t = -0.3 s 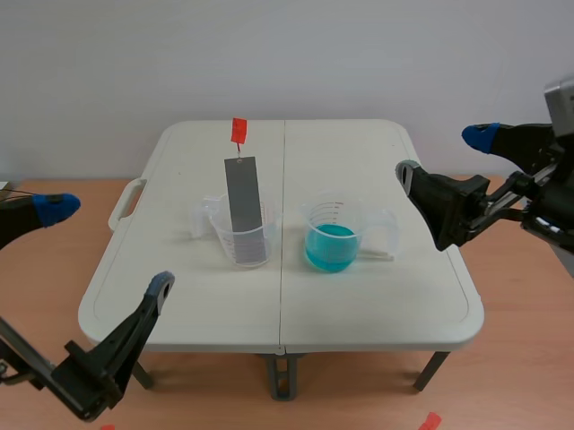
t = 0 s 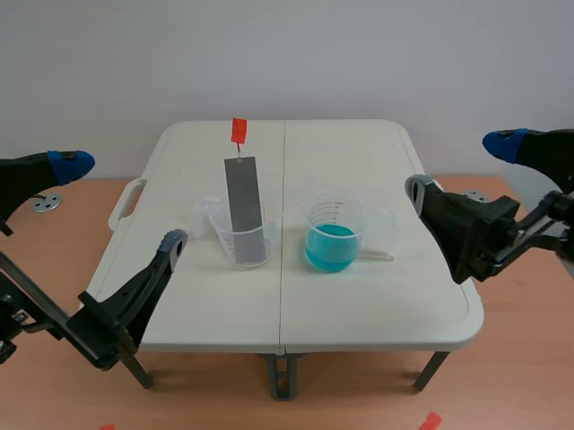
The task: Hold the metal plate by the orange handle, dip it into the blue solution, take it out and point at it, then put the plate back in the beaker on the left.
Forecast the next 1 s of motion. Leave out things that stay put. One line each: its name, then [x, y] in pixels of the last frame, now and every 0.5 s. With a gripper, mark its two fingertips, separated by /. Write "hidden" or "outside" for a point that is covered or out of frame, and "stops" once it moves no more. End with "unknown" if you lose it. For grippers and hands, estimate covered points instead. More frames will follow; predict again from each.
robot's left gripper: [95, 173]/[177, 238] [124, 183]/[195, 250] [124, 183]/[195, 251]
robot's right gripper: [426, 180]/[496, 144] [434, 245]/[518, 201] [433, 263]/[517, 219]

